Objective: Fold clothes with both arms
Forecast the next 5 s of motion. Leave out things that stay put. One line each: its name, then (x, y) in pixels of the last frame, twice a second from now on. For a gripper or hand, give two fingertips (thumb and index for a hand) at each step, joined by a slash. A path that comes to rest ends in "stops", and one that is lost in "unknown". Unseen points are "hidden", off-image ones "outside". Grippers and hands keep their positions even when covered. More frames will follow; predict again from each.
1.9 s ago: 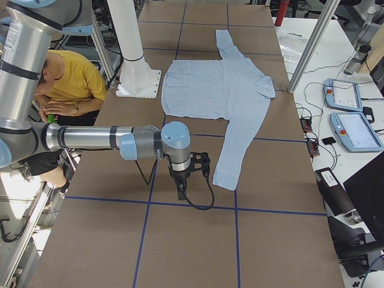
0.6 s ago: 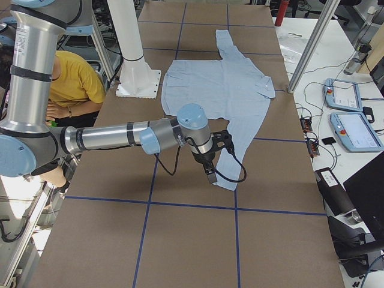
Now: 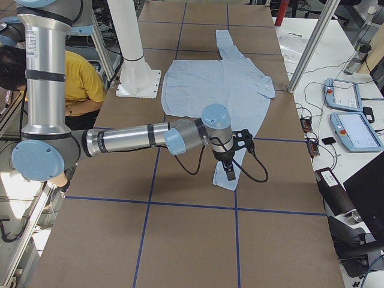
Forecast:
light blue long-sleeved shirt: (223, 98) (223, 98) (223, 98) (223, 98) (223, 98) (223, 98) (222, 97) (222, 96) (221, 94) (220, 91) (220, 90)
human hand on the left: outside outside (52, 122)/(49, 128) (53, 122)/(50, 128) (54, 122)/(52, 128) (56, 122)/(54, 128) (58, 123)/(55, 129) (58, 124)/(56, 131) stops
robot's right gripper: (226, 160)/(232, 178) (240, 164)/(243, 183) (242, 169)/(243, 186) (238, 177)/(239, 191) (236, 180)/(237, 192) (234, 184)/(234, 192) (234, 186)/(234, 186) (241, 166)/(241, 166) (249, 121)/(249, 121) (249, 85)/(249, 85) (249, 60)/(249, 60)

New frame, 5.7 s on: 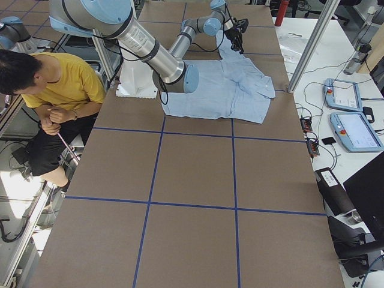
stick with green handle: (67, 145) (66, 144) (65, 143) (65, 143) (65, 143) (66, 143) (66, 143) (66, 142) (70, 141) (73, 141) (76, 140)
human hand on the left: (59, 126)/(57, 133) (58, 124)/(56, 131) (58, 123)/(56, 130) (58, 123)/(56, 130) (58, 124)/(56, 130) (59, 124)/(57, 130) (59, 124)/(57, 131) (60, 123)/(58, 131) (61, 119)/(61, 128) (62, 115)/(65, 126) (63, 111)/(68, 124)
human hand on the right: (50, 108)/(49, 114) (49, 106)/(48, 112) (49, 105)/(47, 111) (49, 105)/(48, 111) (49, 106)/(48, 112) (49, 105)/(48, 112) (49, 105)/(49, 112) (50, 105)/(50, 112) (55, 105)/(54, 112) (60, 105)/(57, 113) (65, 105)/(61, 114)
robot's left gripper: outside outside outside (229, 4)/(223, 9) (224, 20)/(220, 24) (221, 26)/(219, 30) (220, 29)/(218, 32) (219, 29)/(217, 33) stops
robot's right gripper: (243, 53)/(242, 53) (244, 47)/(241, 54) (251, 54)/(249, 64) (249, 77)/(251, 89) (242, 102)/(246, 116) (240, 107)/(244, 122) stops

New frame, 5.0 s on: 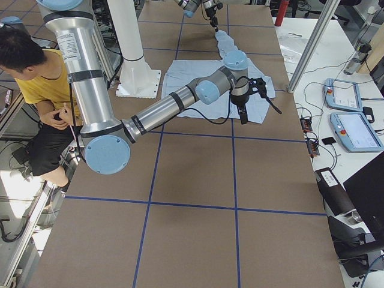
stick with green handle: (76, 140) (76, 140) (76, 142) (72, 143) (67, 144) (66, 144) (66, 144) (66, 143) (66, 143) (67, 141) (67, 139)
human hand on the left: (63, 111)/(68, 124) (62, 113)/(68, 125) (64, 112)/(69, 125) (64, 115)/(65, 124) (63, 119)/(60, 123) (61, 118)/(56, 121) (59, 118)/(55, 121) (58, 119)/(55, 124) (57, 121)/(55, 127) (59, 119)/(57, 125) (60, 117)/(59, 123)
human hand on the right: (65, 105)/(61, 114) (66, 105)/(61, 113) (65, 106)/(61, 114) (66, 115)/(59, 122) (68, 126)/(57, 132) (65, 127)/(53, 131) (60, 122)/(50, 126) (55, 113)/(49, 118) (49, 104)/(47, 110) (51, 102)/(50, 108) (52, 100)/(53, 107)
robot's left gripper: (217, 32)/(217, 32) (226, 30)/(226, 30) (239, 40)/(239, 40) (240, 54)/(240, 54) (234, 75)/(234, 75) (227, 88)/(227, 90) (223, 82)/(220, 87) (212, 63)/(208, 68) (199, 51)/(195, 55) (187, 53)/(185, 59) (182, 57)/(181, 61)
robot's right gripper: (239, 108)/(244, 123) (239, 108)/(244, 123) (240, 107)/(244, 122) (241, 107)/(245, 122) (241, 107)/(245, 122) (241, 107)/(245, 122) (236, 101)/(238, 116) (208, 90)/(206, 103) (184, 92)/(181, 104) (181, 93)/(178, 105) (181, 93)/(178, 105)

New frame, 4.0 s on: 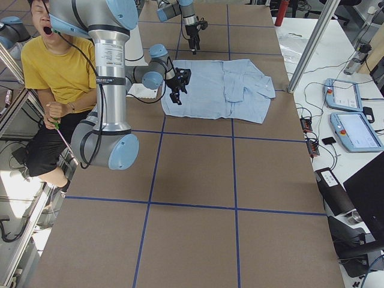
human hand on the left: (57, 121)/(55, 127) (59, 119)/(57, 125) (60, 117)/(59, 123) stops
human hand on the right: (49, 104)/(47, 110) (51, 102)/(50, 108) (52, 100)/(53, 107) stops
robot's left gripper: (199, 51)/(195, 55) (187, 53)/(185, 59) (182, 57)/(181, 61) (178, 59)/(178, 62) (176, 60)/(176, 63) (175, 62)/(175, 62) (175, 62)/(175, 62) (175, 62)/(175, 62) (176, 62)/(176, 62) stops
robot's right gripper: (184, 92)/(181, 104) (181, 93)/(178, 105) (181, 93)/(178, 105) (181, 93)/(178, 105) (181, 93)/(177, 105) (180, 94)/(177, 105) (180, 95)/(177, 107) (176, 103)/(173, 116) (172, 108)/(170, 117) (170, 112)/(168, 118) (170, 113)/(169, 117)

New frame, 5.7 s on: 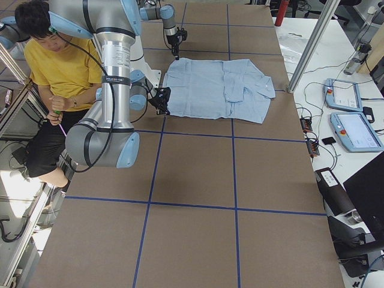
light blue long-sleeved shirt: (218, 89) (211, 84) (207, 84) (204, 87) (210, 89) (216, 91) stops
human hand on the left: (59, 115)/(59, 122) (62, 117)/(60, 124) (63, 117)/(61, 124) (64, 116)/(61, 123) (64, 117)/(61, 124) (65, 119)/(62, 126) (64, 119)/(62, 126) (64, 119)/(61, 126) (64, 119)/(61, 126) (64, 119)/(61, 126) (63, 98)/(62, 104)
robot's left gripper: (178, 60)/(178, 60) (174, 51)/(174, 51) (163, 29)/(163, 29) (180, 42)/(180, 42) (205, 39)/(205, 39) (223, 46)/(223, 46) (230, 57)/(230, 57) (231, 57)/(231, 57) (231, 57)/(231, 57) (230, 52)/(228, 56) (215, 52)/(212, 57)
robot's right gripper: (169, 114)/(169, 114) (162, 99)/(162, 99) (150, 83)/(150, 83) (167, 82)/(167, 82) (198, 79)/(198, 79) (222, 86)/(222, 86) (229, 100)/(229, 100) (232, 103)/(232, 103) (235, 109)/(235, 109) (236, 103)/(234, 110) (235, 98)/(233, 109)

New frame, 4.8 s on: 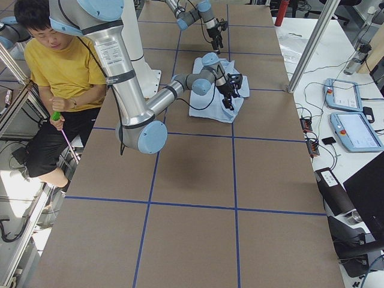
light blue long-sleeved shirt: (217, 91) (217, 91) (217, 91) (217, 90) (220, 87) (228, 81) (236, 75) (241, 71) stops
human hand on the left: (64, 119)/(61, 126) (60, 57)/(62, 61) (55, 46)/(60, 49) (53, 43)/(59, 47) (54, 53)/(60, 57) (54, 76)/(59, 79) (54, 99)/(58, 102) (54, 112)/(57, 115) (54, 107)/(56, 111) (55, 109)/(57, 113) (56, 111)/(58, 116)
robot's left gripper: (221, 49)/(218, 55) (204, 57)/(201, 62) (200, 60)/(198, 65) (199, 63)/(198, 63) (208, 54)/(208, 54) (242, 46)/(242, 46) (269, 47)/(269, 47) (269, 42)/(268, 47) (261, 34)/(258, 42) stops
robot's right gripper: (235, 98)/(233, 110) (235, 97)/(233, 108) (235, 96)/(233, 108) (235, 96)/(233, 108) (235, 94)/(233, 106) (232, 88)/(230, 100) (229, 83)/(227, 95) (229, 75)/(224, 87) (238, 70)/(231, 80) (241, 74)/(234, 82) (236, 81)/(231, 86)

